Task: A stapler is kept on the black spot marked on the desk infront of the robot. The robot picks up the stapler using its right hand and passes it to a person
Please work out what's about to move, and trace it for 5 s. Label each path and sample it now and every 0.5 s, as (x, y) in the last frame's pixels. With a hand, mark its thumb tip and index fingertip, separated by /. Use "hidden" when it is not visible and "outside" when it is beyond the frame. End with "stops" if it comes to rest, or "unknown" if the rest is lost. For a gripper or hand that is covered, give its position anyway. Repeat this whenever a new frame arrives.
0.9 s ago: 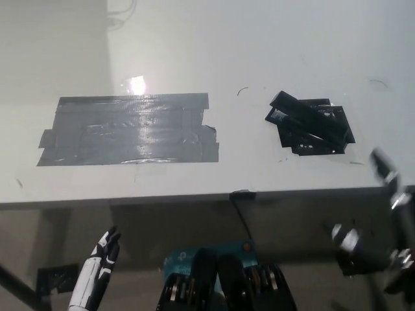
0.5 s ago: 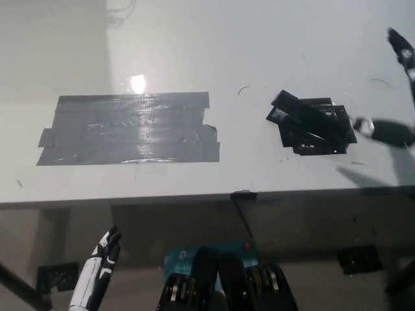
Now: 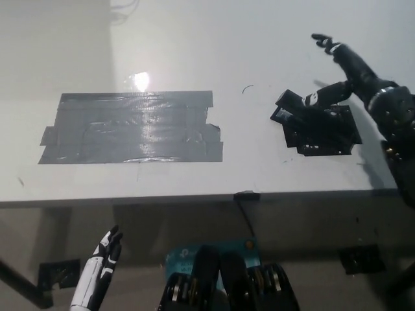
black stapler: (311, 121) (311, 121) (311, 121) (312, 119) (313, 120) (316, 121) (324, 116) (323, 97) (298, 55) (258, 34) (239, 56)
left robot hand: (120, 244)/(117, 225) (121, 243)/(118, 225) (122, 243)/(119, 225) (123, 242)/(121, 224) (125, 240)/(123, 222) (126, 239)/(124, 221) (127, 238)/(124, 220) (127, 238)/(124, 220) (128, 236)/(126, 219) (134, 235)/(129, 217) (141, 234)/(135, 215)
right robot hand: (302, 102)/(312, 36) (297, 125)/(302, 67) (298, 134)/(304, 81) (299, 129)/(304, 89) (297, 126)/(304, 93) (304, 117)/(313, 93) (313, 100)/(326, 92) (310, 75)/(327, 74) (286, 31)/(303, 26) (239, 12)/(258, 2) (216, 36)/(232, 7)
human hand: outside outside outside outside outside outside (286, 4)/(268, 52) (291, 24)/(272, 72) (292, 32)/(275, 78) (275, 18)/(259, 73) (256, 20)/(239, 73)

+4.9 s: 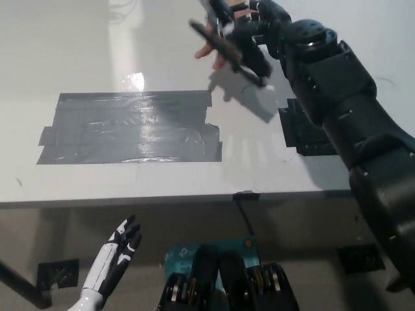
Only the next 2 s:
black stapler: (235, 45) (257, 100) (247, 105) hidden hidden
left robot hand: (140, 235)/(134, 216) (145, 233)/(138, 214) (148, 233)/(140, 214) (150, 227)/(142, 211) (149, 222)/(143, 208)
right robot hand: (216, 32)/(230, 8) (217, 52)/(243, 0) (219, 16)/(259, 0) (242, 34)/(282, 0) (282, 128)/(320, 67)
human hand: (254, 11)/(235, 70) (263, 57)/(252, 83) (241, 82)/(258, 98) outside outside

